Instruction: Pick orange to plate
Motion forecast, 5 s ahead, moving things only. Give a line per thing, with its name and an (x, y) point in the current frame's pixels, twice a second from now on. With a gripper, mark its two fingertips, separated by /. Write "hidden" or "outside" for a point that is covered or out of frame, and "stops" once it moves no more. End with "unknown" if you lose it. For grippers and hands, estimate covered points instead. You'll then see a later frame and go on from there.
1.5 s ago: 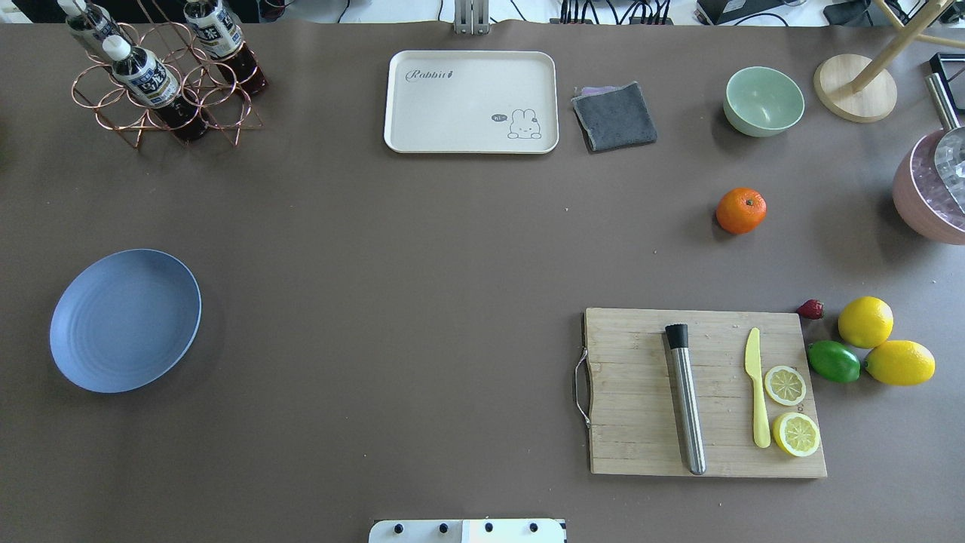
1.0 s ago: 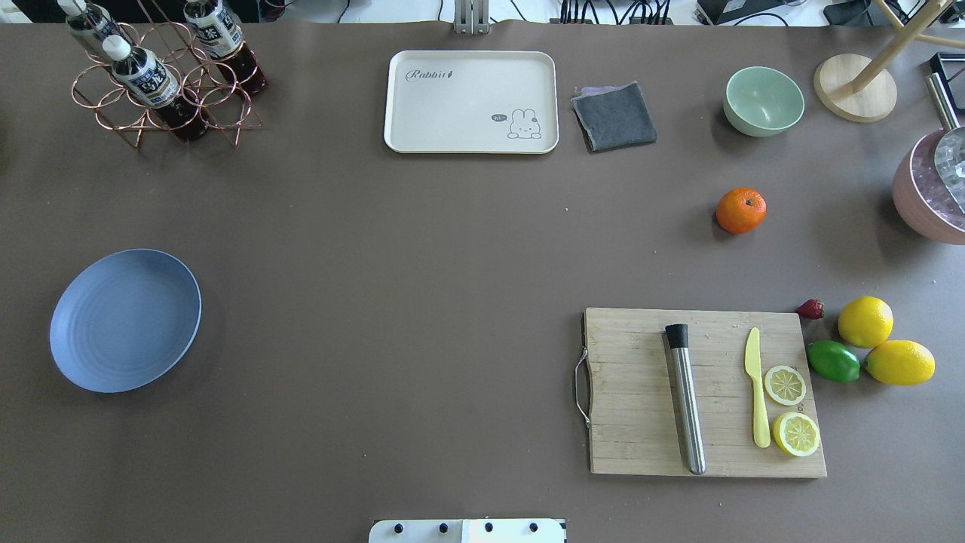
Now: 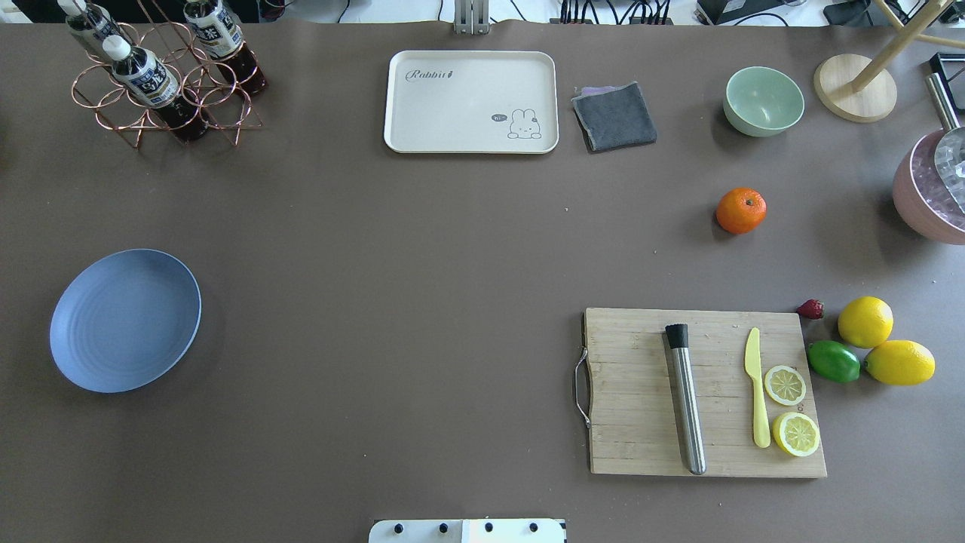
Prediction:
blue plate: (125, 320) (125, 320) (125, 320) (125, 320) (125, 320) (125, 320) (125, 320) (129, 320) (162, 292) (241, 233) (357, 201)
robot's left gripper: outside outside outside outside/(30, 261) (42, 279)/(81, 284) (63, 286)/(92, 291) (77, 291)/(90, 294) (80, 292)/(88, 293) (98, 284)/(99, 284) (185, 223)/(186, 223) (292, 200)/(293, 199)

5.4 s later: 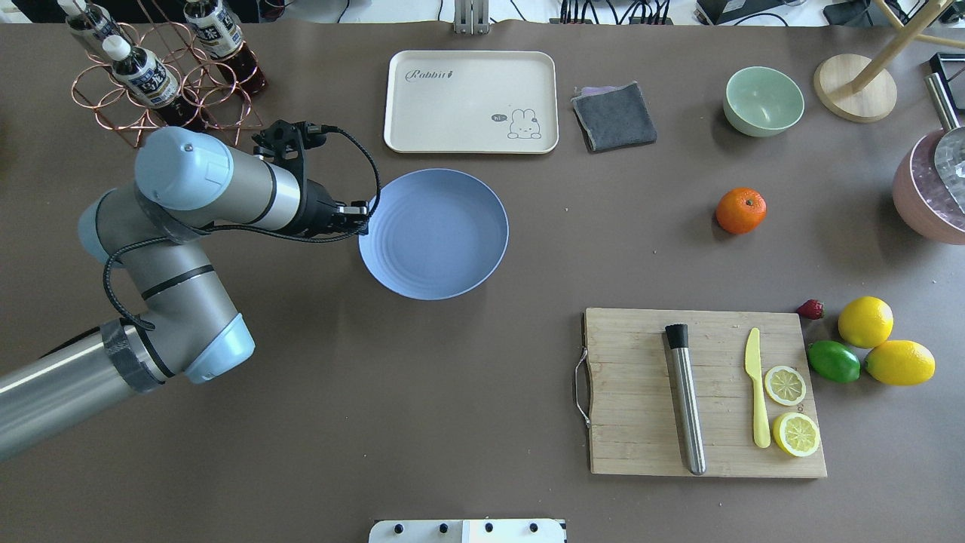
blue plate: (434, 234) (459, 256) stops
orange: (740, 210) (740, 210) (740, 210) (740, 210) (740, 210) (740, 210) (740, 210) (740, 210) (718, 205) (690, 199) (662, 193)
robot's left gripper: (368, 232)/(369, 231) (394, 254)/(396, 254) (393, 254)/(395, 254) (344, 238)/(382, 235) (196, 200)/(247, 204) (12, 177)/(60, 192) outside outside stops
robot's right gripper: outside outside outside (918, 203)/outside (828, 176)/(886, 171) (757, 175)/(813, 168) (735, 180)/(789, 173) (719, 196)/(772, 190) (714, 204)/(765, 198) (713, 212)/(755, 208) (661, 191)/(704, 195)

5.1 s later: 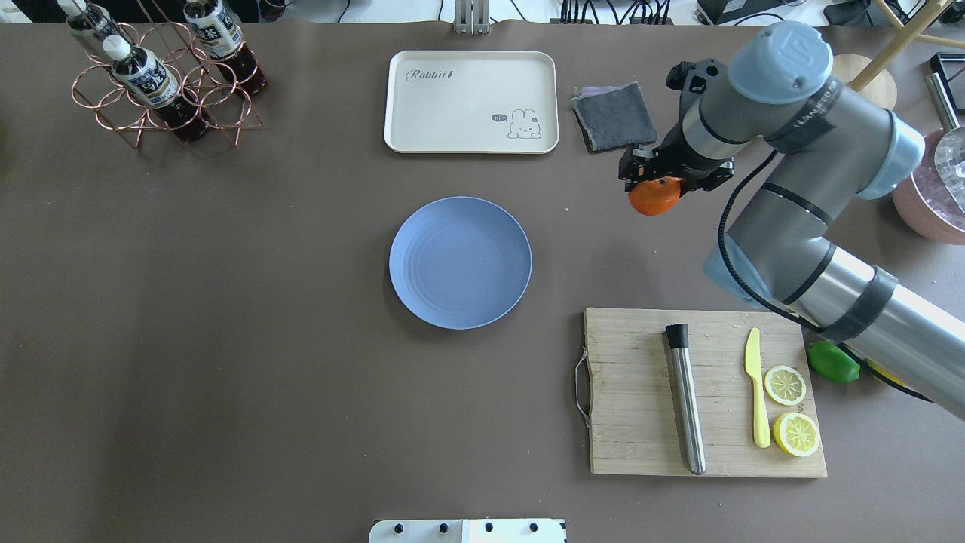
orange: (654, 192) (520, 227) (476, 260) (466, 272) (464, 267) (462, 261) stops
robot's right gripper: (631, 188)/(675, 193) (496, 218)/(541, 228) (457, 252)/(501, 260) (446, 267)/(490, 275) (443, 245)/(486, 253) (441, 254)/(484, 261) (440, 239)/(493, 248) (542, 164)/(599, 169) (778, 171)/(840, 160) outside outside

